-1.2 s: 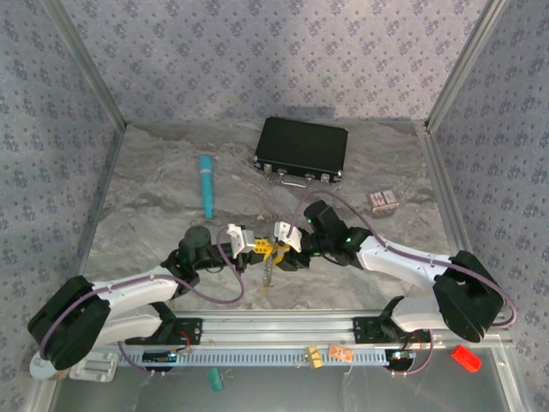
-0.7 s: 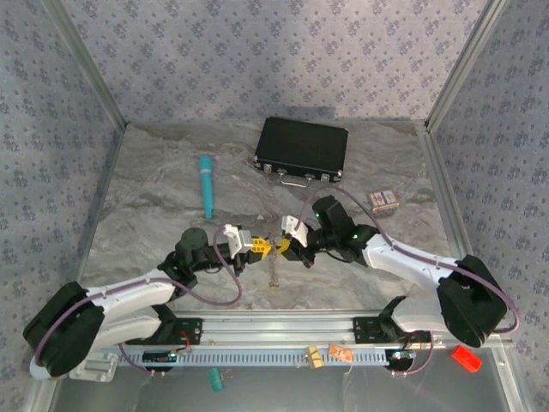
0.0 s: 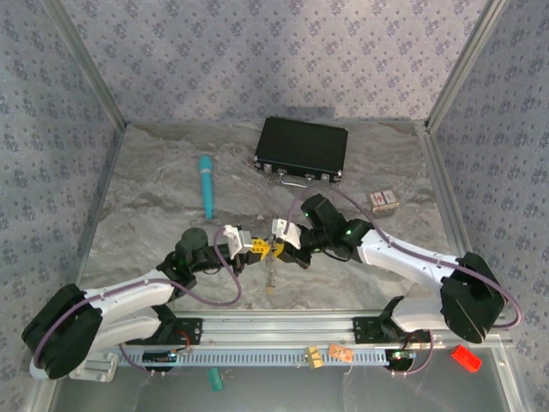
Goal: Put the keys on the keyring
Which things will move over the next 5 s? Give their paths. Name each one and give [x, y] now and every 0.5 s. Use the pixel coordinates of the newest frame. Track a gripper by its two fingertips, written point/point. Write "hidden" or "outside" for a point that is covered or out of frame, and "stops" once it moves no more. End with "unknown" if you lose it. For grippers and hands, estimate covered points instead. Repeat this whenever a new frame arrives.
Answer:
metal keyring disc: [271, 264] [270, 263] [271, 263] [271, 263] [272, 263] [274, 263] [267, 260] [260, 258] [253, 256] [261, 255] [268, 255]
key with black tag: [267, 239] [267, 240] [266, 240] [266, 239] [265, 239] [265, 239] [251, 245] [238, 250] [224, 256] [231, 247] [239, 239]
robot's left gripper: [269, 247]/[269, 247] [269, 248]/[269, 248] [270, 248]/[270, 248] [270, 248]/[271, 248] [270, 248]/[270, 248] [271, 248]/[271, 248] [249, 214]/[266, 242] [156, 197]/[189, 195] [159, 202]/[191, 196] [163, 203]/[195, 198] [147, 203]/[180, 196]
robot's right gripper: [275, 254]/[275, 254] [276, 255]/[276, 255] [278, 248]/[278, 247] [282, 248]/[282, 248] [280, 254]/[280, 253] [280, 243]/[280, 243] [284, 240]/[284, 239] [239, 249]/[239, 249] [270, 234]/[270, 233] [312, 249]/[313, 242] [341, 201]/[354, 193]

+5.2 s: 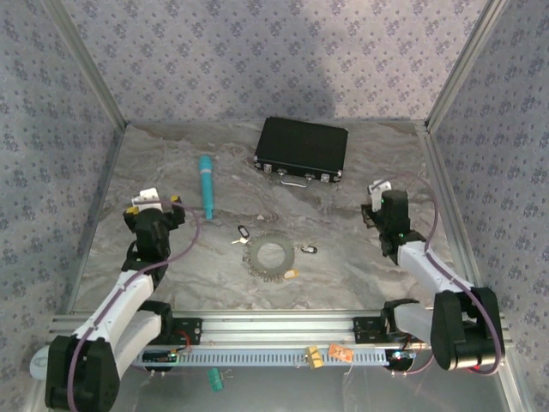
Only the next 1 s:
robot's left gripper: [138, 207]/[171, 199] [152, 209]/[182, 205] [153, 194]/[182, 191]

